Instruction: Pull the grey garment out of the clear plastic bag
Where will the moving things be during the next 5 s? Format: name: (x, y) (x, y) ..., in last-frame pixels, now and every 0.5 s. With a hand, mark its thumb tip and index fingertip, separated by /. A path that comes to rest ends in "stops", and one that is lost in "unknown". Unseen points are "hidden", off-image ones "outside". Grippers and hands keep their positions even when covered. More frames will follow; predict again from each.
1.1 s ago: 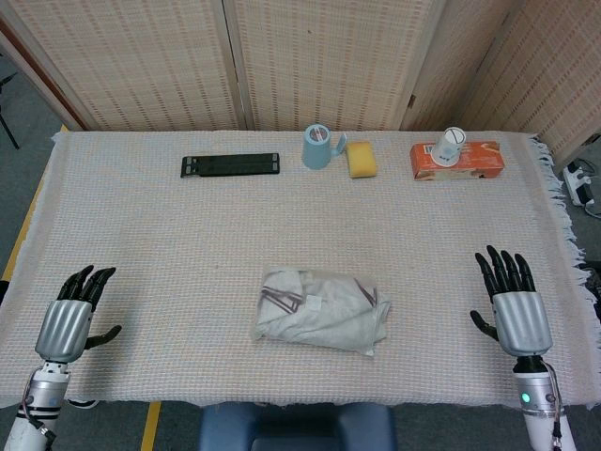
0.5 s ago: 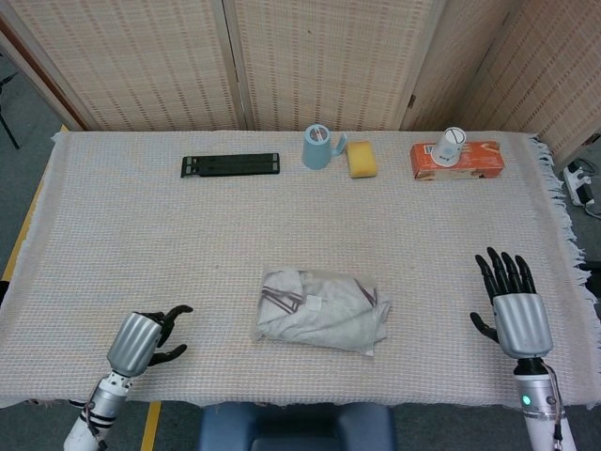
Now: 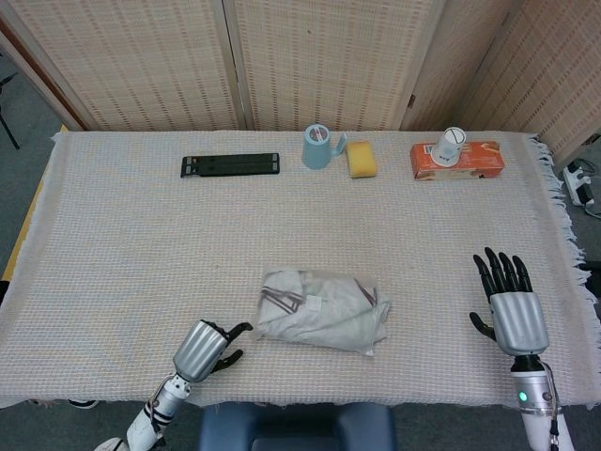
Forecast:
clear plastic bag: (317, 310) (317, 310) (317, 310) (316, 311) (318, 312) (318, 312) (317, 311) (315, 309) (281, 290) (239, 283) (244, 284)
grey garment: (322, 311) (322, 311) (321, 311) (321, 312) (323, 313) (323, 313) (321, 312) (321, 309) (346, 293) (385, 284) (382, 286)
left robot hand: (241, 351)/(252, 328) (253, 341)/(261, 323) (258, 340)/(265, 324) (261, 339)/(265, 329) (266, 344)/(268, 334) (264, 342)/(267, 333) (263, 340)/(266, 331) (258, 335)/(261, 325) (219, 305)/(221, 297) (176, 298)/(177, 289) (187, 303)/(195, 257)
right robot hand: (471, 314)/(474, 256) (470, 315)/(473, 256) (470, 315)/(473, 256) (463, 314)/(463, 259) (424, 309)/(417, 275) (391, 309)/(387, 288) (379, 311)/(377, 296) (387, 307)/(386, 295) (439, 283)/(439, 272) (490, 265)/(491, 254) (479, 272)/(484, 223)

